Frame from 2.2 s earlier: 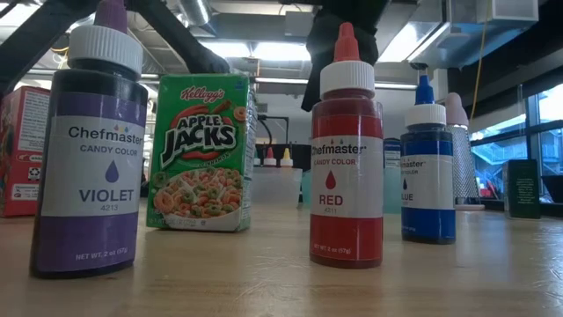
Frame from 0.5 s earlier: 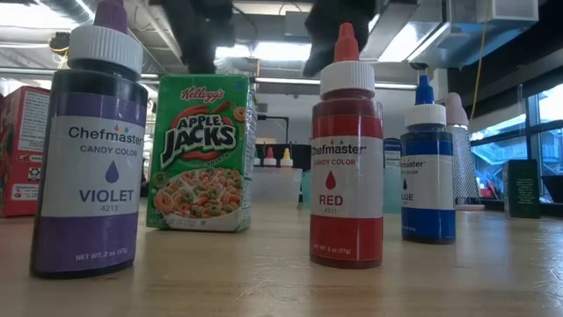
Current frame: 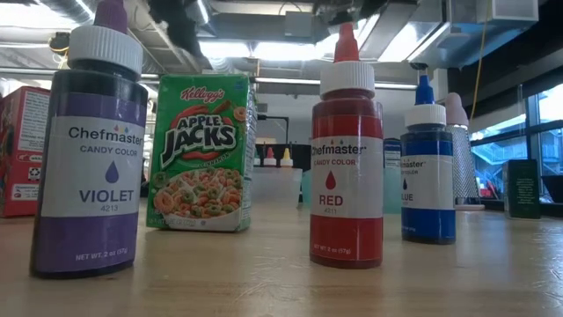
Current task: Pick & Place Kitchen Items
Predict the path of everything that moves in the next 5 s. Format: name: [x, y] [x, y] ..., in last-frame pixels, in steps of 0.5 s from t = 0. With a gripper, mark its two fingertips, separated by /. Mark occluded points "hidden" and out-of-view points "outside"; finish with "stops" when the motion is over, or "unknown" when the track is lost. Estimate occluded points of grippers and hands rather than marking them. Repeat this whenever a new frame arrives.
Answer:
blue candy color bottle: [428, 171] [428, 171] [428, 171] [428, 171] [428, 171] [428, 171] [428, 171] [428, 171] [422, 159] [395, 99] [364, 75]
robot's left gripper: [203, 56]/[195, 40] [194, 35]/[180, 14] [200, 6]/outside [205, 1]/outside [208, 9]/outside [211, 10]/outside [213, 8]/outside [213, 8]/outside [213, 7]/outside [211, 10]/outside [200, 20]/outside
robot's right gripper: outside/[363, 16] outside/[369, 6] [429, 7]/[408, 53] [432, 50]/[404, 92] [438, 91]/[406, 127] [442, 118]/[407, 149] [443, 164]/[402, 182] [434, 165]/[400, 179] [425, 168]/[406, 176] [407, 131]/[395, 142] [311, 24]/[317, 35]

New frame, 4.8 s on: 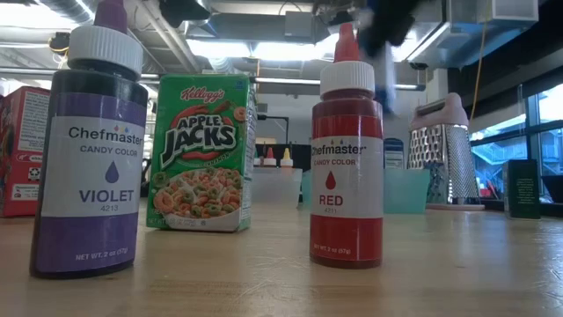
blue candy color bottle: [378, 63] [342, 92] [305, 120] [283, 143] [283, 157] [283, 172] stops
robot's left gripper: [208, 15]/outside [178, 18]/outside [175, 20]/outside [185, 31]/[164, 7] [185, 32]/[163, 9] [185, 32]/[163, 9] [185, 32]/[163, 10] [184, 33]/[162, 11] [184, 33]/[162, 11] [182, 37]/[159, 15] [181, 38]/[157, 17]
robot's right gripper: [363, 56]/[360, 69] [286, 49]/[294, 56] [270, 115]/[279, 119] [276, 144]/[285, 146] [278, 153]/[288, 155] [277, 164]/[286, 166] [278, 174]/[288, 176] [274, 175]/[286, 177] [271, 173]/[289, 175] [265, 139]/[282, 141] [277, 86]/[284, 94]

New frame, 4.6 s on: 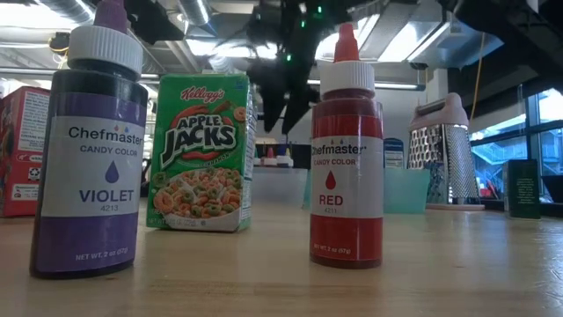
green Apple Jacks cereal box: [201, 153] [201, 153] [201, 153] [201, 153] [201, 153] [201, 153] [201, 153] [201, 153] [215, 153] [228, 152] [266, 137]
robot's left gripper: [182, 36]/[159, 15] [181, 39]/[157, 17] [180, 39]/[157, 18] [178, 43]/[154, 22] [169, 52]/[143, 33] [164, 59]/[136, 42] stops
robot's right gripper: [267, 130]/[283, 132] [277, 76]/[281, 86] [238, 51]/[234, 68] [225, 50]/[220, 77] [215, 60]/[218, 86] [208, 50]/[216, 82] [205, 59]/[221, 88] [208, 78]/[223, 103] [205, 96]/[218, 122] [207, 102]/[212, 118] [267, 108]/[267, 112]

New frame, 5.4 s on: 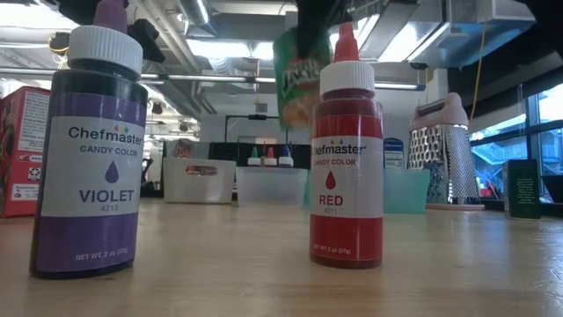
green Apple Jacks cereal box: [304, 77] [320, 86] [324, 125] [319, 159] [318, 165] [316, 171] stops
robot's right gripper: [302, 55]/[304, 57] [313, 72]/[320, 73] [319, 124]/[327, 124] [312, 142]/[320, 142] [309, 142]/[317, 142] [309, 155]/[316, 156] [305, 155]/[316, 156] [301, 154]/[318, 155] [295, 127]/[311, 131] [279, 37]/[289, 53] outside/[304, 11]

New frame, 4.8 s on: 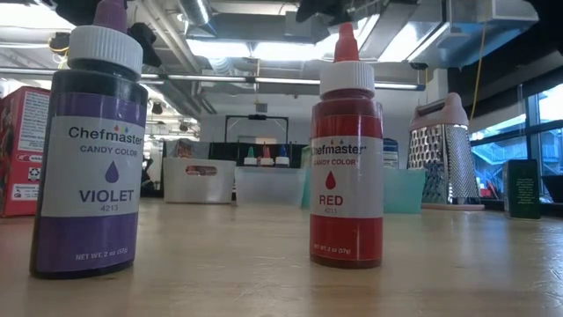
robot's left gripper: [159, 65]/[132, 46] [162, 62]/[135, 43] [163, 60]/[136, 42] [164, 60]/[137, 42] [169, 61]/[144, 41] [175, 54]/[159, 25] stops
robot's right gripper: outside/[298, 21] outside/[302, 16] outside outside [357, 15]/[315, 59] [362, 66]/[323, 101] [351, 56]/[314, 97] [360, 64]/[321, 100] [357, 70]/[321, 102] [355, 75]/[323, 101] [354, 110]/[321, 127]

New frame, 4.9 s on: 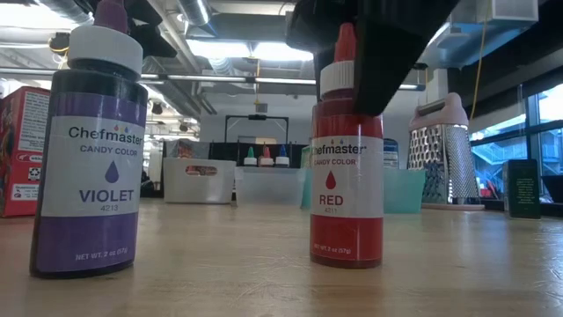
red candy color bottle: [347, 162] [347, 162] [347, 162] [354, 151] [377, 104] [312, 90] [296, 115] [285, 132] [281, 148] [281, 163] [281, 179]
robot's left gripper: [175, 54]/[160, 24] [175, 54]/[160, 24] [175, 54]/[160, 24] [175, 54]/[160, 24] [176, 59]/[161, 37] [186, 61]/[173, 53] [177, 77]/[168, 63] [169, 94]/[160, 79] [164, 101]/[156, 85] stops
robot's right gripper: [362, 110]/[327, 126] [357, 115]/[326, 129] [352, 117]/[330, 127] [348, 116]/[336, 127] [382, 56]/[374, 69] [305, 71]/[308, 78] [295, 104]/[297, 106] [279, 114]/[281, 116] [279, 144]/[282, 145] [281, 168]/[285, 167] [280, 170]/[288, 169]

